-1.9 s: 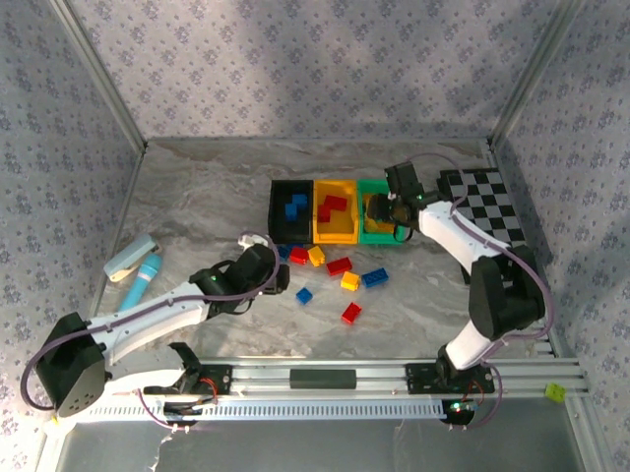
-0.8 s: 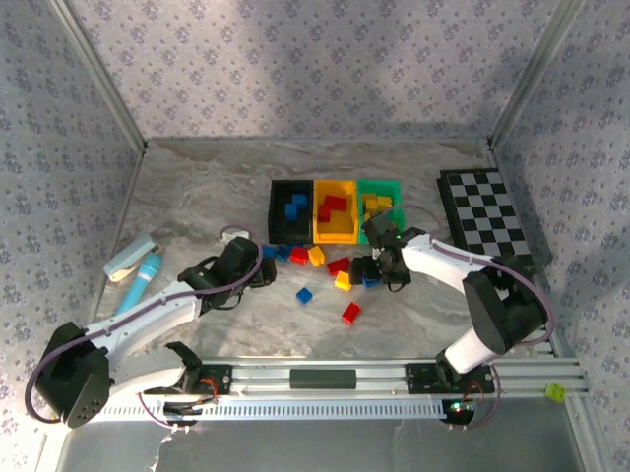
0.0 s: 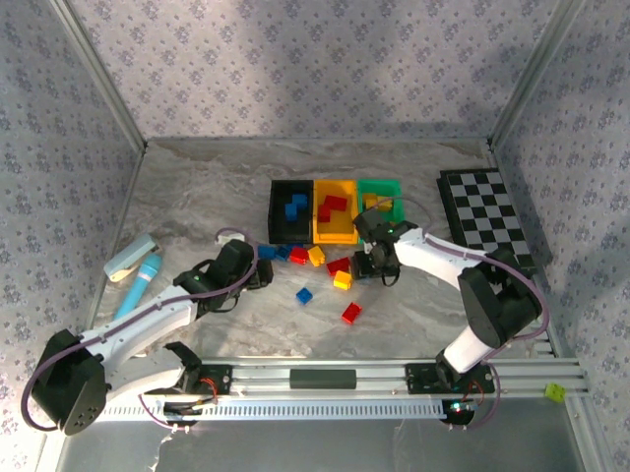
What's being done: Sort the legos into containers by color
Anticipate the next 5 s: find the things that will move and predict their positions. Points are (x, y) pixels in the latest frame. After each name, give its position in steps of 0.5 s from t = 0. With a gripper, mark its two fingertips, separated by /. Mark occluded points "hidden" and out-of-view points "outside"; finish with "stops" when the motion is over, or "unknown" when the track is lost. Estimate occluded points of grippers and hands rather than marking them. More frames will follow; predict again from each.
yellow lego brick: (343, 280) (343, 280) (343, 280) (343, 280) (343, 281) hidden hidden hidden (375, 219) stops
robot's left gripper: (238, 272)/(265, 267) (233, 279)/(260, 274) (231, 285)/(258, 280) (237, 285)/(263, 280) (240, 284)/(266, 279) (240, 284)/(266, 279) (243, 283)/(269, 278) (235, 287)/(261, 282) (238, 292)/(265, 287) stops
robot's right gripper: (359, 273)/(378, 272) (292, 212)/(311, 207) (288, 223)/(314, 214) (324, 258)/(349, 249) (326, 278)/(351, 269) (336, 282)/(349, 278) (368, 233)/(381, 233) (367, 220)/(390, 221) (333, 254)/(361, 248) (323, 269)/(351, 261) (331, 268)/(343, 264)

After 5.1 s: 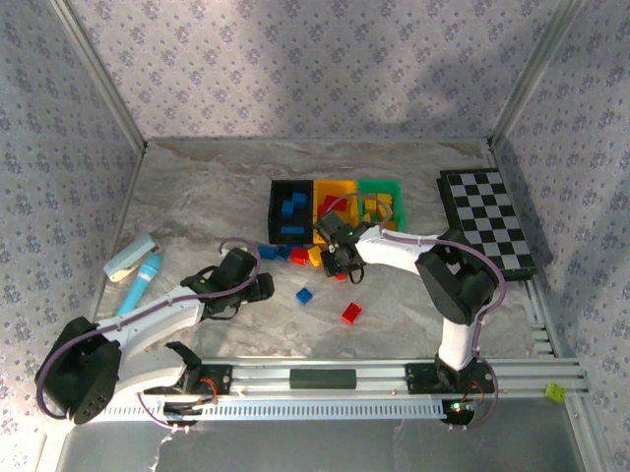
long red lego brick: (340, 268) (340, 268) (340, 268) hidden hidden hidden hidden hidden (336, 224) stops
robot's right gripper: (331, 268)/(343, 265) (325, 234)/(332, 232) (337, 262)/(349, 259) (331, 267)/(342, 264) (331, 272)/(342, 269) (327, 237)/(331, 235) (326, 228)/(344, 224) (341, 287)/(360, 282) (342, 313)/(366, 310) (337, 309)/(344, 308) (331, 252)/(338, 252)

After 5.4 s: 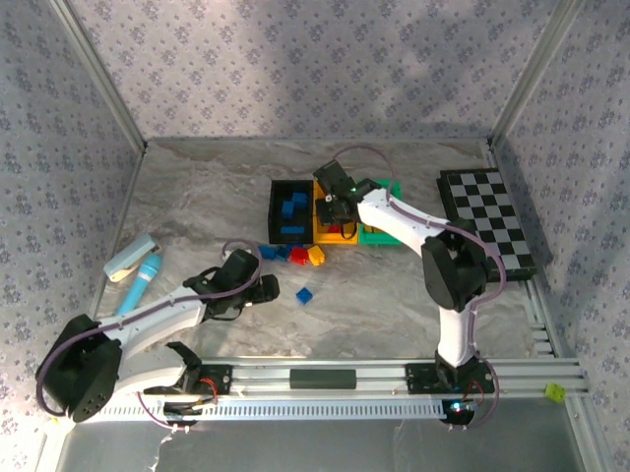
yellow lego brick: (316, 256) (316, 256) (316, 256) hidden hidden hidden hidden hidden hidden hidden (389, 223)
robot's left gripper: (247, 293)/(273, 287) (247, 294)/(273, 288) (258, 278)/(284, 274) (300, 258)/(326, 259) (307, 259)/(332, 259) (312, 260)/(334, 256) (316, 260)/(327, 258) (339, 258)/(349, 258) (378, 210)/(388, 210) (372, 212)/(389, 213) (347, 224)/(367, 226)
robot's right gripper: (326, 215)/(333, 215) (328, 221)/(344, 219) (344, 239)/(360, 235) (365, 247)/(383, 244) (371, 243)/(389, 242) (372, 243)/(390, 242) (373, 243)/(391, 242) (382, 239)/(401, 240) (412, 240)/(429, 247) (410, 238)/(427, 246) (397, 242)/(414, 248)

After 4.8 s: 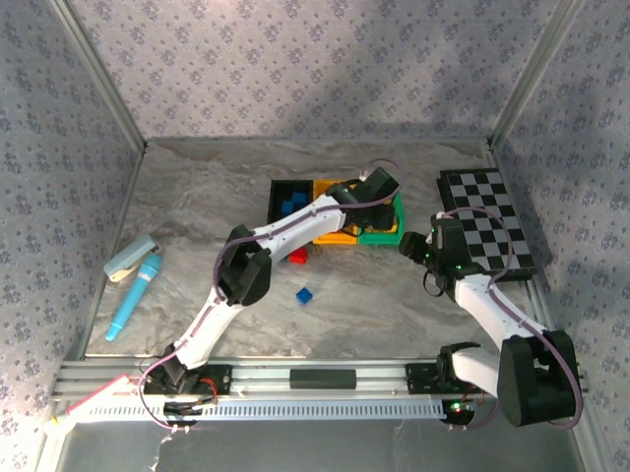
red lego brick: (297, 256) hidden hidden (296, 257) (297, 257) (298, 258) hidden (329, 212) (328, 212) (327, 211) hidden
robot's left gripper: (365, 218)/(385, 220) (306, 252)/(329, 256) (283, 259)/(310, 265) (293, 249)/(316, 253) (291, 253)/(312, 256) (297, 256)/(311, 259) (317, 227)/(331, 229) (326, 195)/(351, 200) (288, 225)/(314, 229) (246, 258)/(273, 258) (239, 270)/(265, 269)
robot's right gripper: (405, 240)/(423, 246) (389, 246)/(407, 250) (385, 245)/(404, 248) (384, 244)/(403, 248) (385, 243)/(404, 246) (386, 243)/(404, 246) (387, 242)/(406, 245) (388, 239)/(407, 243) (360, 249)/(376, 249) (310, 245)/(324, 242) (302, 233)/(316, 231)

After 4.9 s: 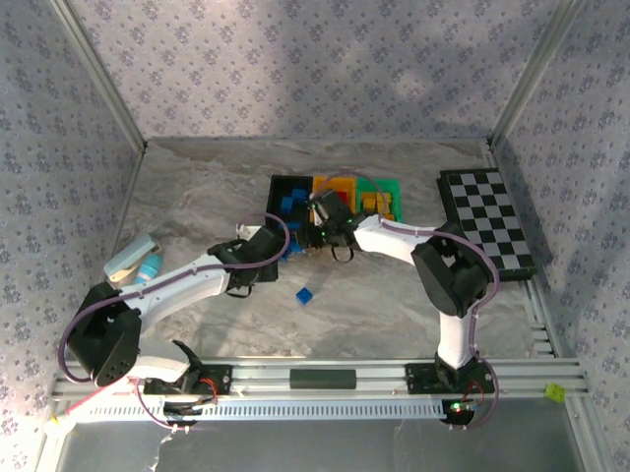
blue lego brick: (293, 247) (295, 247) hidden hidden hidden hidden (282, 210) stops
robot's left gripper: (241, 267)/(267, 266) (233, 271)/(259, 268) (227, 270)/(252, 263) (221, 278)/(246, 271) (216, 280)/(241, 272) (220, 282)/(244, 274) (221, 283)/(251, 274) (236, 268)/(263, 259) (249, 259)/(272, 251) (244, 259)/(267, 250) (234, 274)/(257, 265)
robot's right gripper: (302, 238)/(317, 236) (297, 232)/(313, 229) (286, 242)/(305, 238) (287, 240)/(305, 240) (290, 243)/(299, 243) (276, 199)/(286, 199) (279, 215)/(297, 212) (288, 261)/(305, 254) (297, 298)/(315, 288) (300, 287)/(308, 283) (291, 212)/(299, 210)

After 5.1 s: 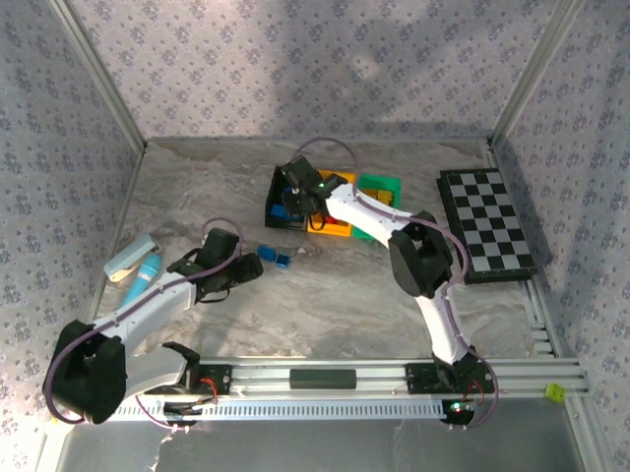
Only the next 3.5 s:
blue lego brick: (267, 253) (267, 253) (267, 253) (267, 253) hidden hidden hidden (285, 191)
robot's left gripper: (233, 276)/(256, 267) (233, 278)/(256, 268) (246, 259)/(267, 249) (259, 257)/(272, 245) (269, 254)/(272, 252) (288, 195)/(294, 193) (277, 210)/(296, 204) (283, 231)/(303, 230)
robot's right gripper: (291, 206)/(300, 205) (288, 206)/(305, 201) (308, 233)/(326, 227) (319, 249)/(337, 240) (327, 250)/(345, 240) (351, 241)/(371, 235) stops

